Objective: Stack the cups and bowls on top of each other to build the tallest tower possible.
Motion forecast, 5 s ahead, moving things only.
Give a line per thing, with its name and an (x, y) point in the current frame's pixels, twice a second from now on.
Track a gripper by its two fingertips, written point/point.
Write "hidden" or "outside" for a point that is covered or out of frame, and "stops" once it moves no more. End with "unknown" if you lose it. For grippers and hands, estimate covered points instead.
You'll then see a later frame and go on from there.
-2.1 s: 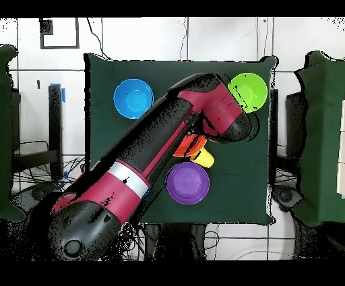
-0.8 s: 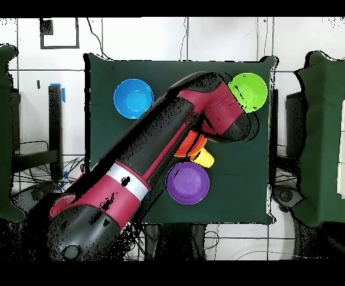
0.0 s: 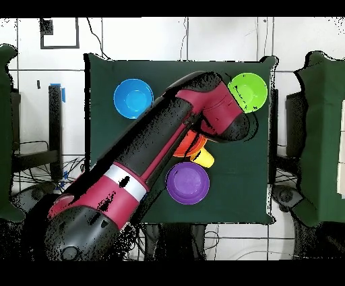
gripper: (175, 117)/(182, 108) (167, 117)/(174, 107) (158, 107)/(163, 95) (149, 91)/(152, 77) (144, 90)/(145, 77) (145, 99)/(146, 86) (162, 117)/(163, 105) (170, 131)/(172, 120) (151, 139)/(154, 126) (142, 154)/(146, 140) (145, 169)/(149, 156)

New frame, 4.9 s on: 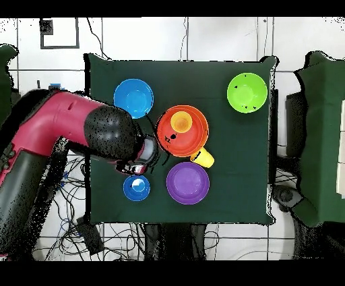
gripper: (144, 166)/(148, 153) (161, 179)/(166, 167) (176, 189)/(179, 177) (181, 195)/(184, 183) (184, 199)/(187, 187) (191, 201)/(194, 189) (195, 201)/(198, 190) (199, 202)/(202, 191) (198, 204)/(201, 194) (187, 207)/(189, 196) (178, 206)/(179, 195)

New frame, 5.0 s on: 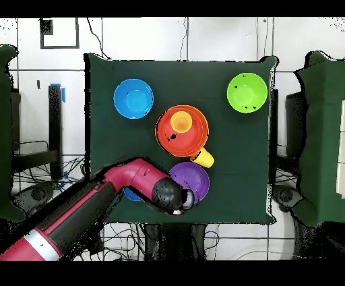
gripper: (178, 206)/(179, 195) (172, 207)/(174, 196) (165, 207)/(166, 197) (159, 207)/(160, 197) (152, 208)/(154, 198) (146, 208)/(148, 198) (144, 209)/(146, 198) (144, 207)/(146, 197) (141, 202)/(143, 192) (138, 199)/(140, 189) (136, 199)/(139, 189)

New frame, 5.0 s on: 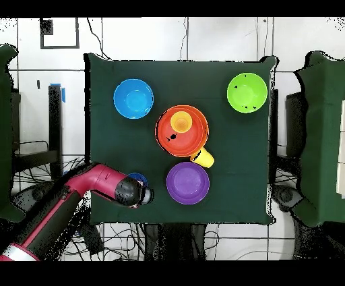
gripper: (136, 199)/(139, 189) (134, 199)/(136, 190) (131, 201)/(134, 191) (129, 193)/(132, 183) (127, 183)/(130, 173) (123, 177)/(125, 167) (120, 173)/(123, 163) (122, 173)/(125, 163) (127, 176)/(129, 166) (130, 178)/(132, 168) (131, 179)/(133, 169)

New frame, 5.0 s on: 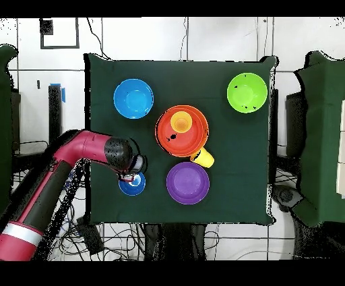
small dark blue bowl: (132, 182) (132, 182) (132, 182) (132, 182) (133, 180) (133, 180) (132, 180) (130, 178) (127, 175) (131, 173) (141, 168)
gripper: (131, 179)/(133, 169) (133, 176)/(136, 167) (135, 173)/(138, 164) (135, 173)/(138, 164) (136, 172)/(138, 165) (134, 170)/(134, 170) (133, 169)/(133, 169) (132, 168)/(132, 168) (129, 165)/(129, 165) (133, 163)/(133, 163) (144, 158)/(144, 158)

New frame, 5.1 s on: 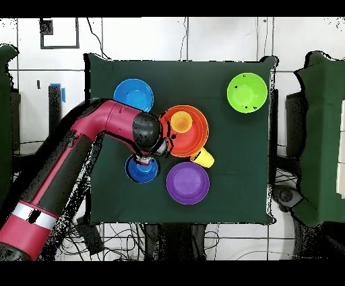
small dark blue bowl: (143, 167) (151, 156) (156, 148) (163, 142) (175, 139) (177, 135) (179, 133) (181, 132) stops
gripper: (146, 155)/(146, 155) (154, 146)/(154, 146) (157, 136)/(157, 136) (167, 129)/(167, 129) (178, 126)/(178, 126) (180, 124)/(180, 124) (180, 121)/(180, 121) (182, 121)/(182, 121) (185, 121)/(185, 121) (186, 122)/(186, 122) (181, 122)/(181, 122)

